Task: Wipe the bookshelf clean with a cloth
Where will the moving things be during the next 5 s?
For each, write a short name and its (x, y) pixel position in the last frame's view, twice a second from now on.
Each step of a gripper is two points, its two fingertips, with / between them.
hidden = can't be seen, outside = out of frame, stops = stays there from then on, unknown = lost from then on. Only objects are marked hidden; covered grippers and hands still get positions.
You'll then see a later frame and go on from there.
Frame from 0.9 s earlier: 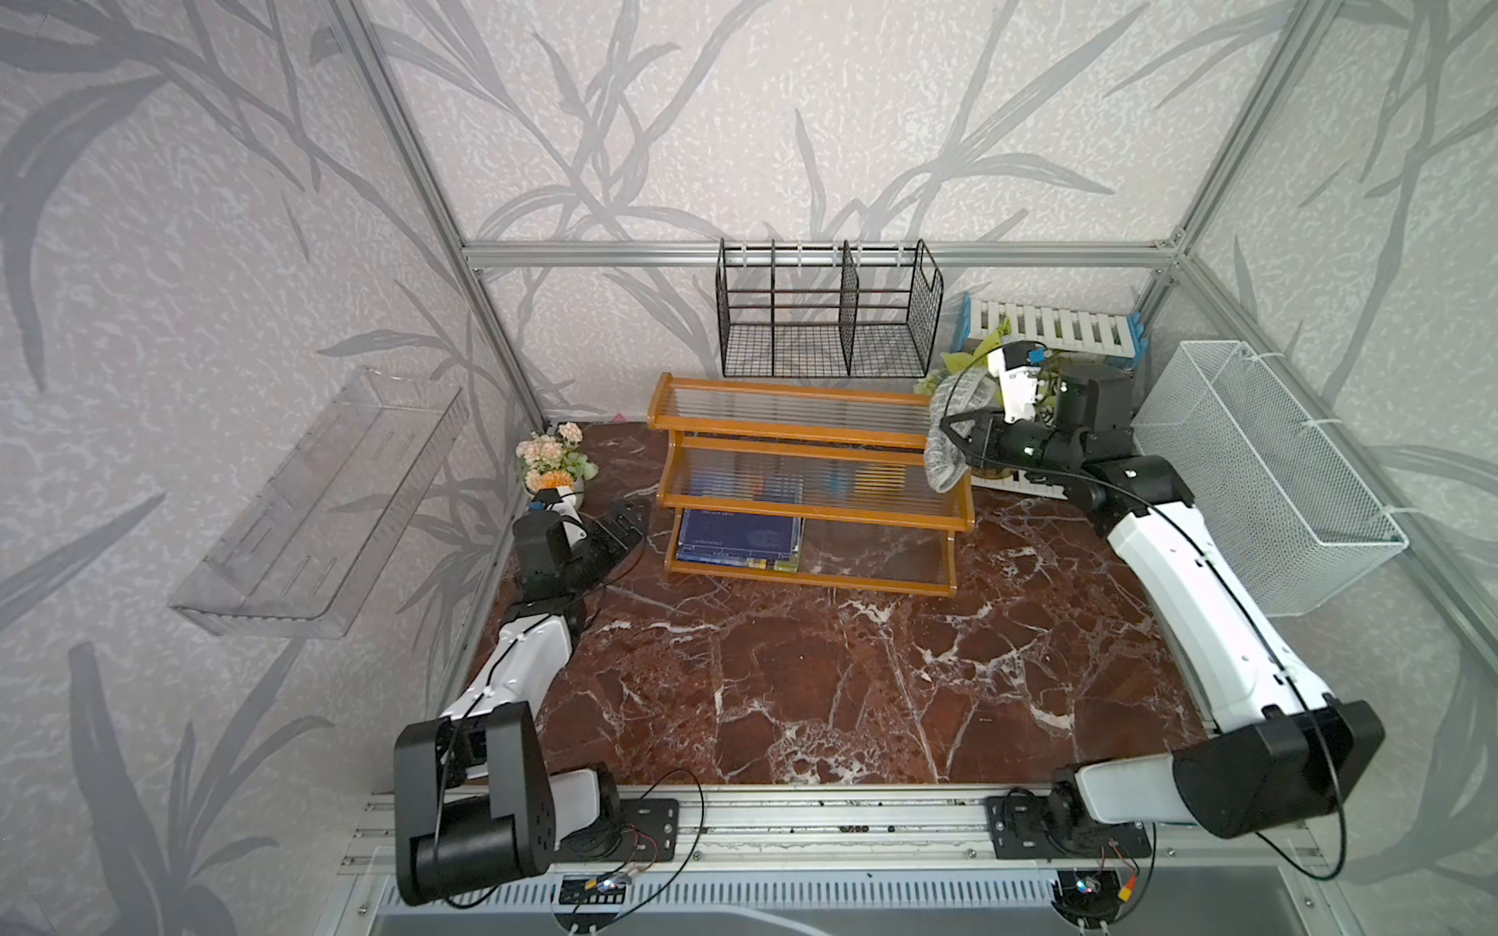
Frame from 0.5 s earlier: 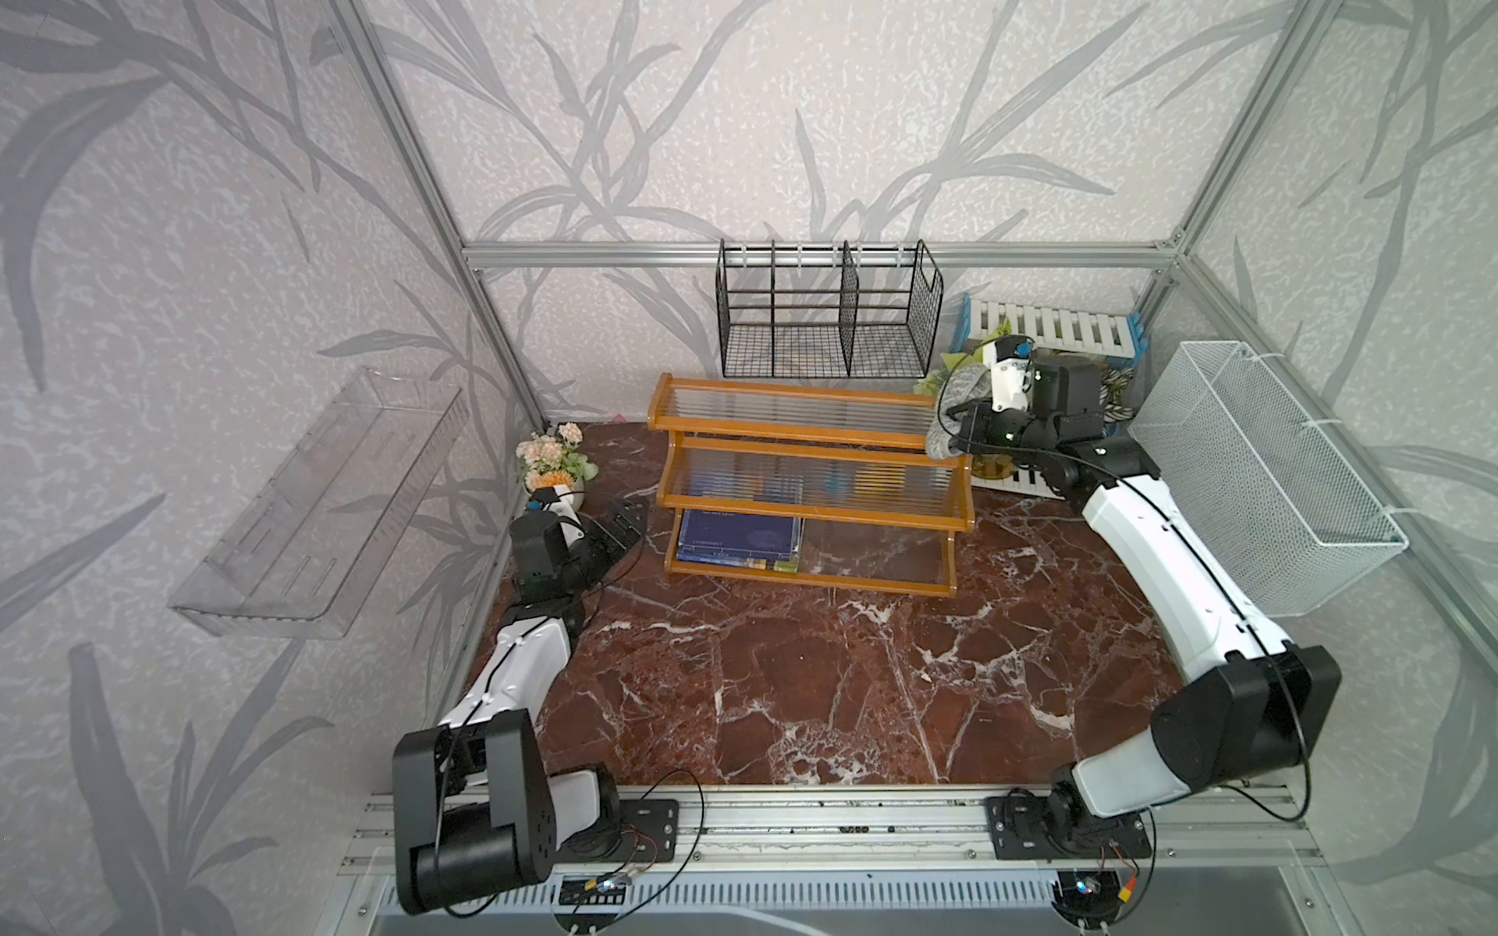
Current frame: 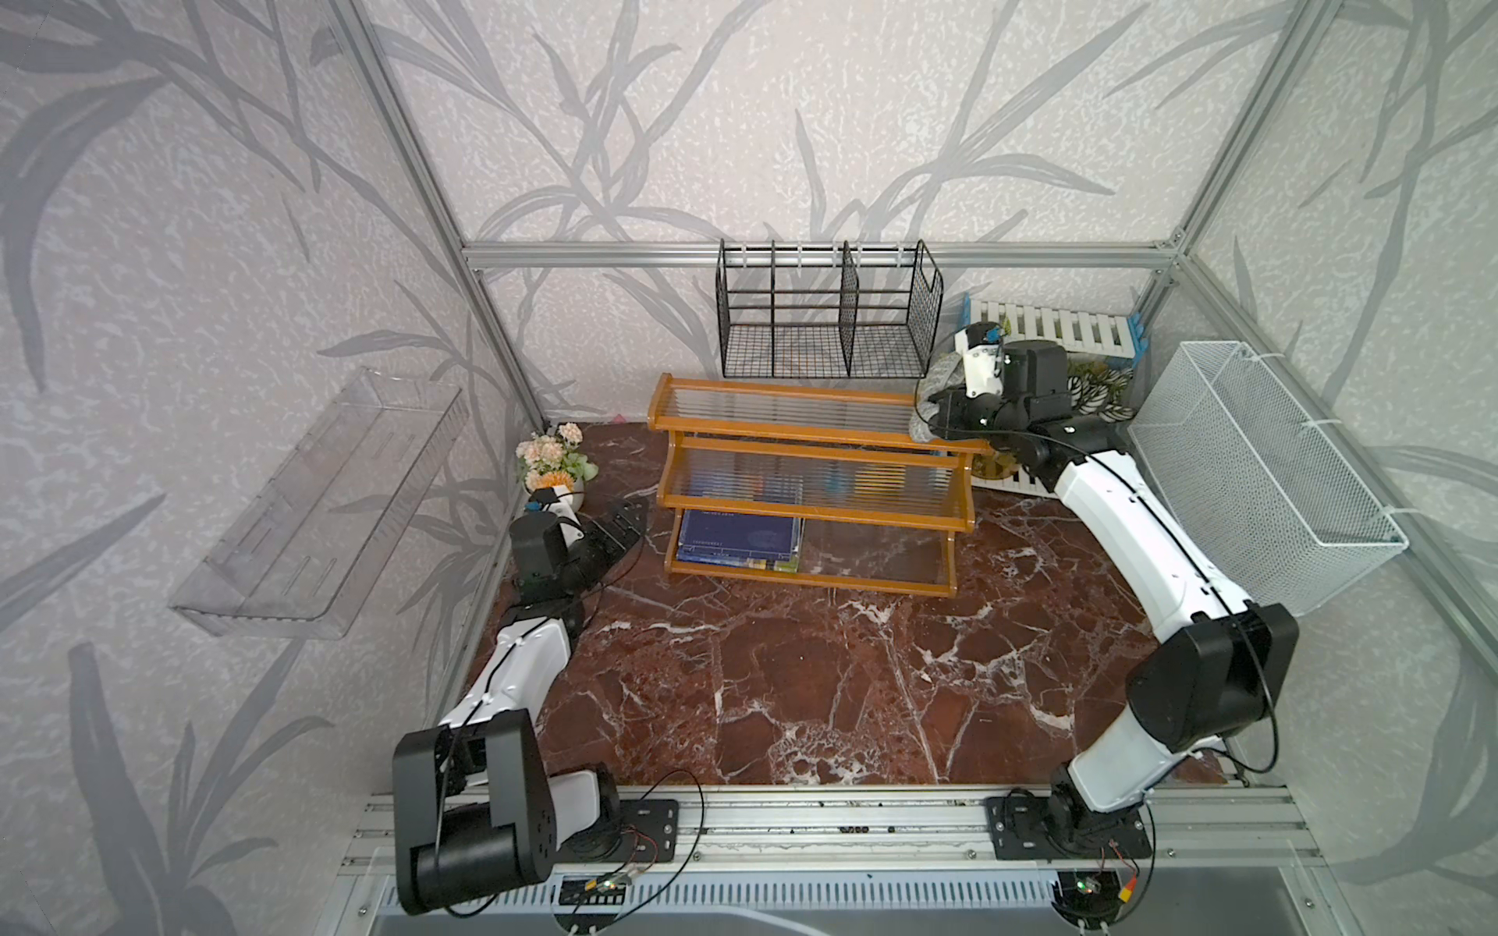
grey striped cloth: (939, 398) (831, 393) (735, 393) (694, 404) (674, 430) (701, 458) (686, 482) (681, 489) (679, 496) (627, 442) (639, 407)
left gripper: (627, 503)/(646, 529) (630, 512)/(648, 538) (634, 519)/(653, 545) (637, 522)/(655, 548) (636, 520)/(655, 545) (629, 492)/(649, 514) (635, 487)/(656, 508) (641, 484)/(660, 505) (648, 477)/(655, 484) (595, 424)/(602, 431) (625, 379)/(630, 386)
right gripper: (927, 400)/(929, 409) (822, 393)/(824, 402) (726, 395)/(728, 405) (684, 399)/(687, 408) (664, 419)/(667, 428) (692, 454)/(694, 461) (673, 480)/(676, 487) (669, 484)/(672, 491) (674, 494)/(686, 515) (768, 473)/(779, 494) (866, 491)/(890, 519)

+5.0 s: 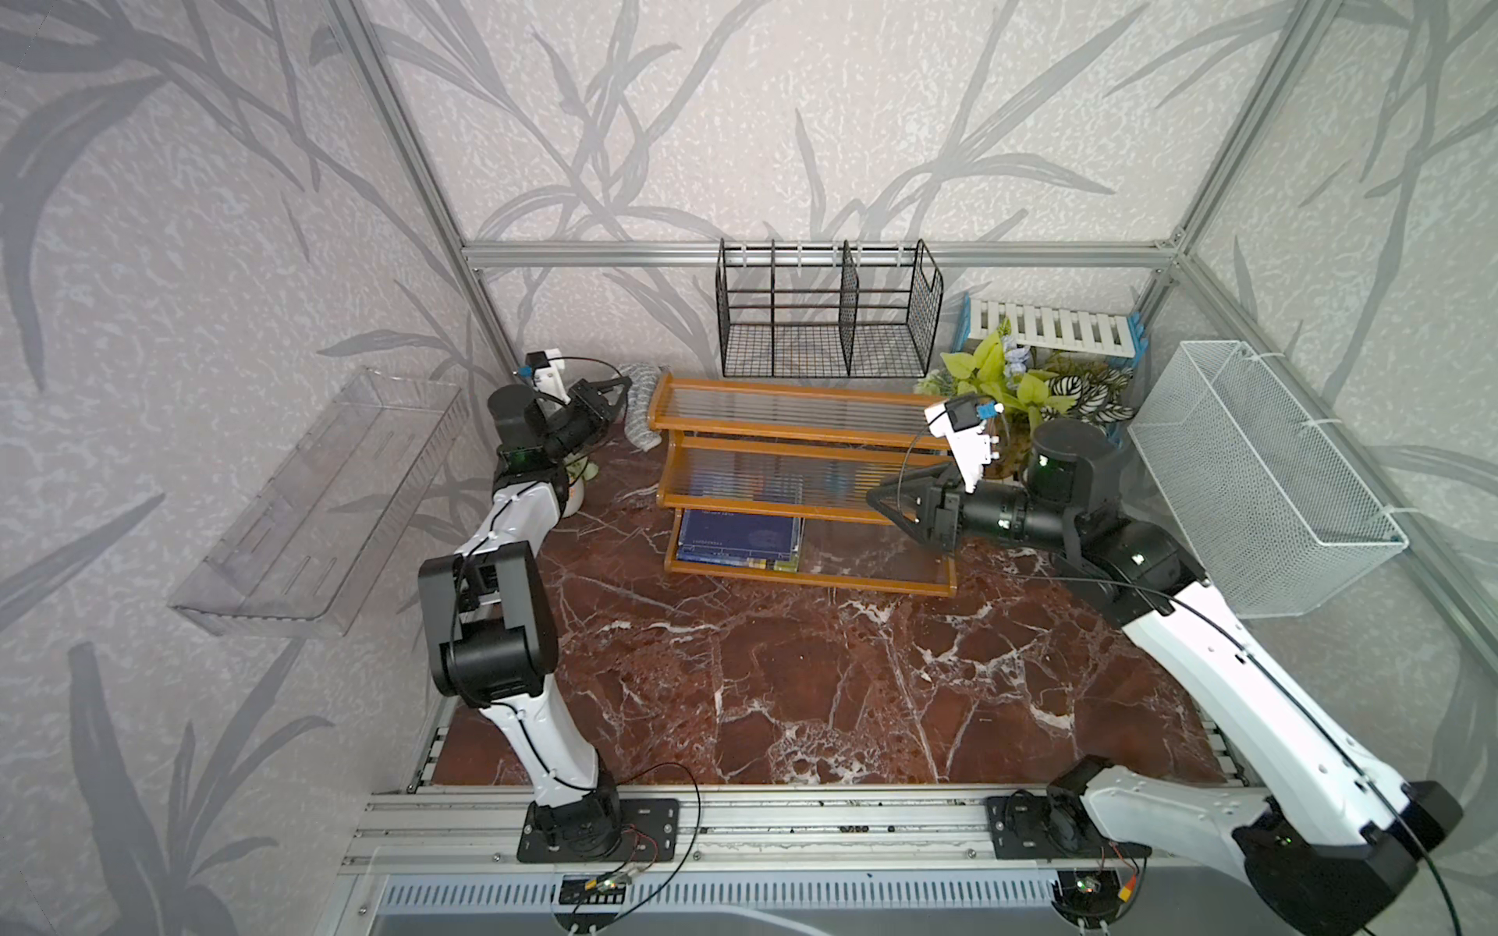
grey striped cloth: (639, 407) (651, 413) (666, 453) (681, 498) (750, 606) (808, 677) (875, 678) (868, 697) stops
left gripper: (625, 379)/(630, 386) (648, 383)/(652, 390) (655, 425)/(660, 432) (660, 473)/(665, 480) (735, 571)/(740, 579) (802, 638)/(804, 647) (874, 641)/(874, 653) (865, 636)/(863, 664) (801, 584)/(804, 618) (660, 541)/(679, 566) (548, 599)/(639, 564)
right gripper: (866, 491)/(890, 519) (878, 500)/(900, 528) (881, 507)/(902, 535) (882, 515)/(903, 543) (863, 543)/(883, 567) (869, 585)/(886, 610) (912, 598)/(923, 626) (937, 595)/(947, 624) (976, 577)/(983, 605) (1016, 557)/(1023, 580) (1007, 566)/(1091, 580)

